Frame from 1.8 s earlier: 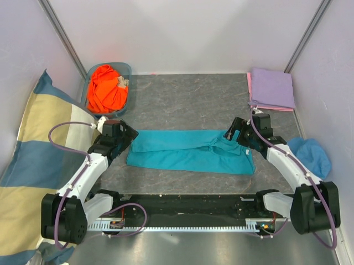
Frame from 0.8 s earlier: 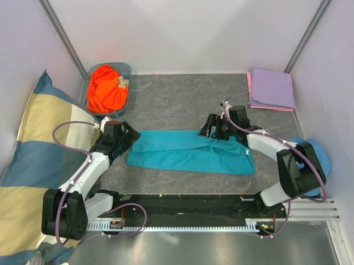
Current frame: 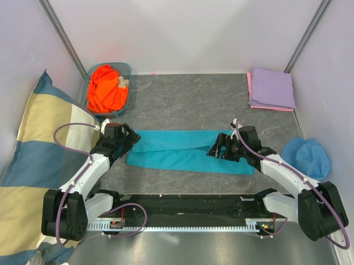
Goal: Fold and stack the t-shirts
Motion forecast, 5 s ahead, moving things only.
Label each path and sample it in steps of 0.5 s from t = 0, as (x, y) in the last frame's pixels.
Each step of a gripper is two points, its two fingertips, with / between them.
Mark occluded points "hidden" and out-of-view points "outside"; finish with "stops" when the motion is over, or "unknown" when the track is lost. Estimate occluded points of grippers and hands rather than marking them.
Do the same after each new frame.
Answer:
robot's left gripper: (127, 148)/(139, 136) (127, 149)/(139, 137) (128, 148)/(140, 137) (128, 149)/(140, 137) (129, 148)/(141, 137) (129, 148)/(141, 136) (129, 148)/(141, 136) (131, 147)/(143, 136) (176, 148)/(189, 145) (201, 155)/(212, 155) (211, 151)/(219, 151)
robot's right gripper: (207, 154)/(220, 157) (211, 144)/(225, 146) (206, 133)/(221, 134) (207, 129)/(222, 130) (209, 139)/(224, 139) (212, 150)/(228, 152) (213, 152)/(228, 154) (228, 148)/(246, 153) (232, 149)/(248, 158) (234, 149)/(245, 156) (233, 149)/(243, 155)

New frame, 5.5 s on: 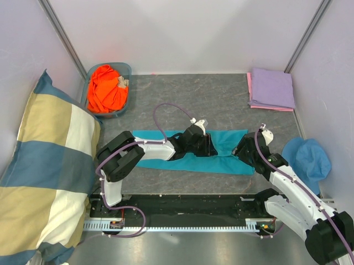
teal t-shirt: (191, 151) (191, 151) (191, 151) (192, 152) (192, 153) (193, 155) (194, 156) (194, 156) (194, 157) stops
robot's left gripper: (212, 154)/(218, 154) (215, 156)/(215, 156) (212, 157)/(212, 157) (211, 157)/(211, 157) (212, 156)/(212, 156) (213, 157)/(213, 157) (213, 154)/(213, 154) (211, 154)/(211, 154) (208, 158)/(208, 158) (200, 168)/(200, 168) (188, 167)/(203, 168)
robot's right gripper: (233, 150)/(243, 156) (233, 150)/(243, 156) (236, 150)/(241, 153) (239, 151)/(239, 151) (241, 153)/(241, 153) (242, 154)/(242, 154) (241, 149)/(241, 149) (240, 153)/(240, 153) (238, 163)/(238, 163) (231, 169)/(240, 173) (231, 159)/(248, 166)

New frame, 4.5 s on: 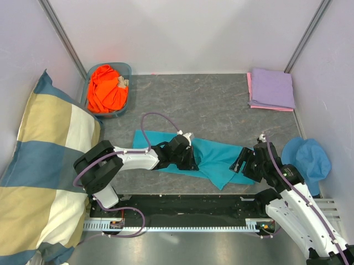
robot's left gripper: (198, 169)/(198, 169) (188, 166)/(203, 167) (180, 164)/(196, 165) (178, 166)/(194, 167) (179, 165)/(194, 167) (178, 165)/(194, 167) (176, 165)/(192, 167) stops
robot's right gripper: (230, 168)/(243, 174) (232, 157)/(248, 164) (233, 150)/(248, 158) (236, 146)/(251, 154) (243, 148)/(250, 151) (245, 149)/(245, 149) (246, 148)/(246, 148) (249, 145)/(249, 145) (249, 142)/(249, 142) (250, 140)/(250, 140) (245, 135)/(257, 141)

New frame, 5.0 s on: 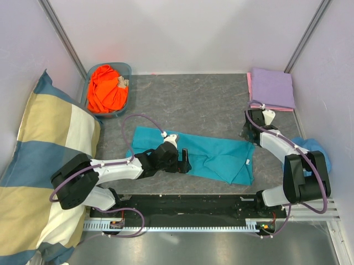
teal t-shirt: (193, 156) (189, 157) (189, 157) (189, 157) (188, 157) (188, 157) (194, 151) (193, 140) (182, 130) (171, 120) (164, 118)
robot's left gripper: (174, 166)/(190, 167) (172, 153)/(189, 156) (193, 136)/(207, 147) (214, 120)/(221, 131) (216, 136)/(220, 146) (220, 143)/(223, 150) (224, 145)/(224, 145) (205, 104)/(205, 104) (174, 88)/(174, 88) (169, 89)/(169, 89) (153, 89)/(153, 89)
robot's right gripper: (245, 135)/(257, 141) (243, 113)/(259, 122) (245, 133)/(262, 141) (245, 139)/(262, 147) (244, 141)/(260, 149) (244, 143)/(261, 151) (245, 144)/(262, 152) (243, 148)/(259, 157) (233, 153)/(247, 163) (203, 148)/(217, 154) (176, 148)/(190, 153)

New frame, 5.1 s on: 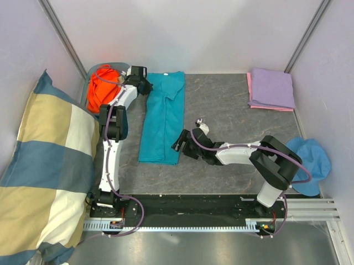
teal t-shirt: (163, 118) (161, 118) (171, 121) (182, 127) (191, 134) (191, 134) (191, 135) (190, 136) stops
robot's left gripper: (152, 90)/(152, 90) (149, 91)/(149, 91) (154, 94)/(154, 94) (172, 102)/(172, 102) (174, 104)/(174, 104) (171, 103)/(184, 96) (153, 129)/(167, 121) (158, 170)/(174, 167) (167, 181)/(180, 180) (171, 182)/(180, 181) (169, 182)/(169, 182)
robot's right gripper: (173, 146)/(185, 151) (176, 149)/(176, 149) (187, 147)/(187, 147) (204, 158)/(204, 158) (210, 162)/(210, 162) (209, 166)/(209, 166) (209, 167)/(209, 167) (208, 170)/(208, 170) stops

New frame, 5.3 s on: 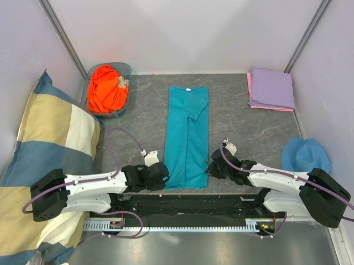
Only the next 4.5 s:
robot's right gripper: (206, 171)/(206, 171) (199, 171)/(209, 175) (196, 185)/(204, 187) (206, 182)/(215, 186) (206, 185)/(215, 189) (198, 189)/(206, 192) (199, 191)/(204, 193) (201, 189)/(210, 192) (206, 188)/(214, 192) (203, 186)/(210, 190)

